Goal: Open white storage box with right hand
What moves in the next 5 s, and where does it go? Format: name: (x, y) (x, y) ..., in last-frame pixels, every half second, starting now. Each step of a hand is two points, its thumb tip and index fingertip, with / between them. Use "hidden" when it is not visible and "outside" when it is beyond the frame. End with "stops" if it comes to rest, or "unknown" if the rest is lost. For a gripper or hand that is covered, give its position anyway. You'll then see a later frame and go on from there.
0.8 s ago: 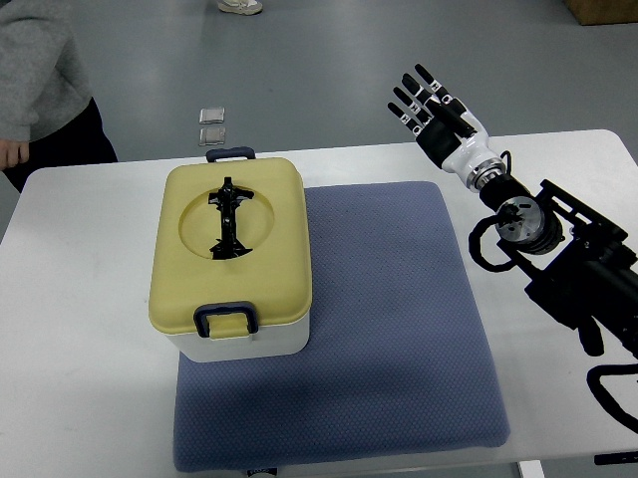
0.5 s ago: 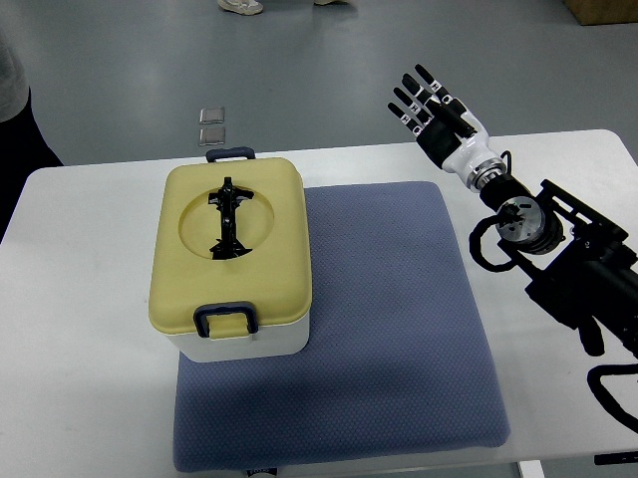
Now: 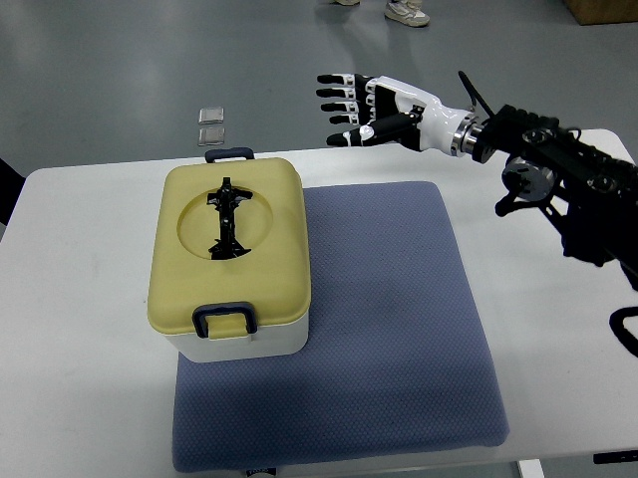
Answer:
yellow box lid with black handle: (231, 243) (231, 243) (231, 243) (231, 243) (231, 243) (230, 241) (227, 240) (247, 207) (332, 202) (450, 230) (417, 257)
white and black robot hand: (329, 140)/(319, 79) (336, 153)/(261, 111) (305, 172)/(233, 134) (274, 190)/(204, 157) (242, 209)/(176, 180) (238, 206)/(195, 196) (230, 199)/(206, 200) (255, 157)/(230, 152) (341, 153)/(316, 146) (455, 191)/(432, 185) (412, 221)/(390, 218)

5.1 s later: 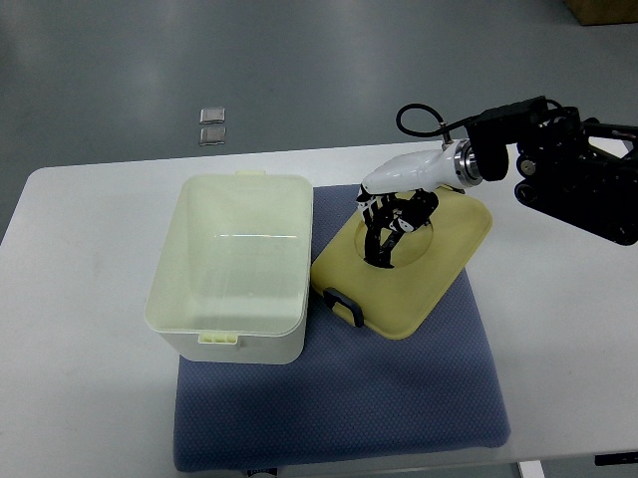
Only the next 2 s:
yellow box lid with black handle: (402, 261) (403, 276) stops
white and black robot hand: (393, 226)/(371, 223) (416, 248)/(346, 211) (446, 204)/(387, 151) (453, 131)/(422, 90) (458, 88)/(443, 54)

